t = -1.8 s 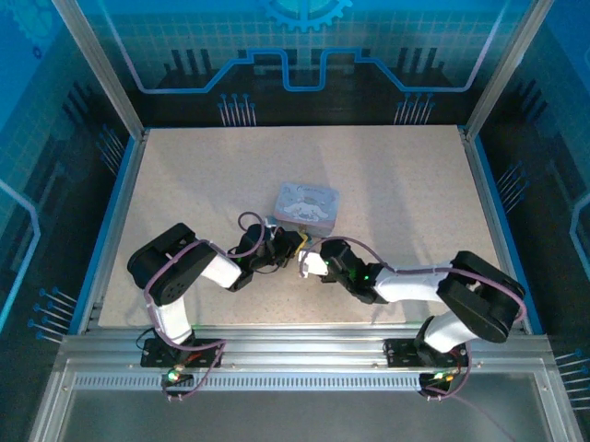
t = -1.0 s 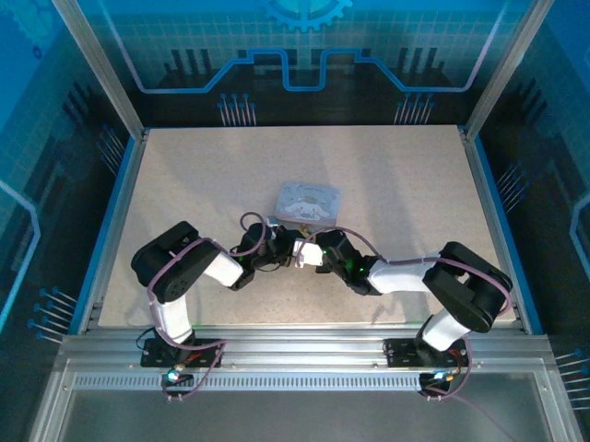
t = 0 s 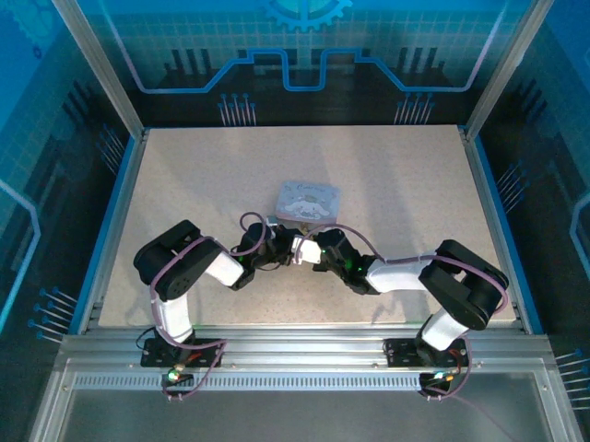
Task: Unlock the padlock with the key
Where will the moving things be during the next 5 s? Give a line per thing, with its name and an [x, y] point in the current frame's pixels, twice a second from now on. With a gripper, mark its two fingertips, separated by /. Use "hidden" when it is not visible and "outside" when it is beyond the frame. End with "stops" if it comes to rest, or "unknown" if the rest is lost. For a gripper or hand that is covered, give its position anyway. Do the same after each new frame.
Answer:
robot's left gripper: [307, 237]/[307, 237] [307, 234]/[307, 234] [306, 240]/[308, 235] [284, 234]/[291, 223] [259, 213]/[278, 201] [263, 207]/[285, 198] [264, 211]/[284, 202] [260, 219]/[280, 210] stops
robot's right gripper: [312, 240]/[312, 239] [313, 236]/[313, 236] [312, 241]/[312, 241] [315, 246]/[315, 246] [318, 245]/[318, 245] [316, 249]/[319, 250] [321, 235]/[332, 237] [316, 211]/[327, 213] [313, 228]/[323, 228] [306, 228]/[315, 228] [305, 224]/[311, 224]

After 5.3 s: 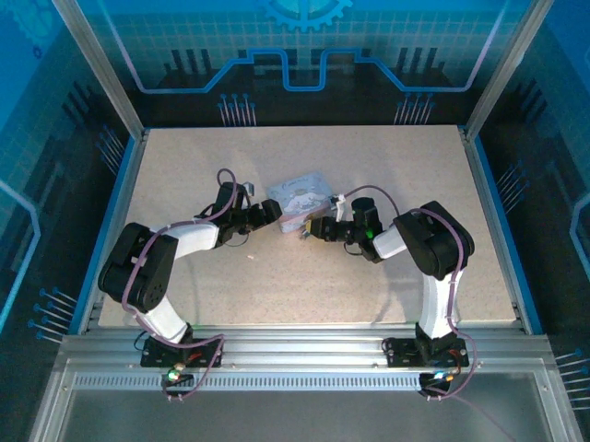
small blue padlock: [306, 230] [308, 232] [312, 227] [323, 220] [336, 239] [332, 277] [322, 279] stops
small silver key: [302, 238] [304, 240] [308, 236] [320, 227] [335, 248] [333, 287] [325, 289] stops
robot's left gripper: [260, 220]/[278, 212] [259, 221]/[277, 212] [259, 222]/[278, 213] [256, 224]/[277, 215] [233, 215]/[258, 205] [219, 214]/[246, 205] [217, 216]/[244, 206] [208, 213]/[237, 205] [192, 206]/[225, 201] [196, 215]/[229, 216] [190, 207]/[221, 206]
robot's right gripper: [307, 226]/[310, 226] [309, 227]/[309, 227] [315, 223]/[315, 223] [327, 215]/[327, 215] [339, 233]/[339, 233] [332, 273]/[332, 273] [319, 273]/[324, 273] [341, 240]/[356, 236] [382, 221]/[415, 219] [387, 215]/[419, 211] [381, 213]/[411, 208]

